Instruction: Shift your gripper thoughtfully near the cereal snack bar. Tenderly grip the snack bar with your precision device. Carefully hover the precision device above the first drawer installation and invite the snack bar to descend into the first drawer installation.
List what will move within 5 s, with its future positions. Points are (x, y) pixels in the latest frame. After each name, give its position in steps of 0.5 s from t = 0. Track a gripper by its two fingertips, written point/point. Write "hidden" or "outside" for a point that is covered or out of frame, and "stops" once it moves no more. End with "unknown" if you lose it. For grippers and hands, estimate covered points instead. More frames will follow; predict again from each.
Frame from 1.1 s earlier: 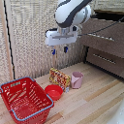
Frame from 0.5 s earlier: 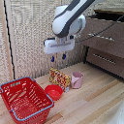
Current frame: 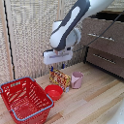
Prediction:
yellow cereal snack bar box: (60, 80) (60, 80) (60, 80) (58, 82) (59, 78) (61, 64) (67, 47) (74, 31) (81, 14) (87, 3) (95, 0)
red bowl: (54, 92) (54, 92) (54, 92) (51, 93) stops
gripper: (63, 68)/(53, 70) (63, 76)/(53, 79) (63, 78)/(53, 81) (62, 79)/(55, 80) (60, 76)/(57, 77) (62, 60)/(59, 61) (67, 45)/(64, 46) (74, 28)/(71, 29) (81, 11)/(77, 11) outside outside

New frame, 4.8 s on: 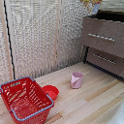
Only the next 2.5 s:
yellow cereal snack bar box: (91, 0) (100, 0) (108, 0) (113, 2) (111, 14) (105, 24)
gripper: outside outside outside outside (116, 9)/(113, 10) (114, 6)/(106, 8)

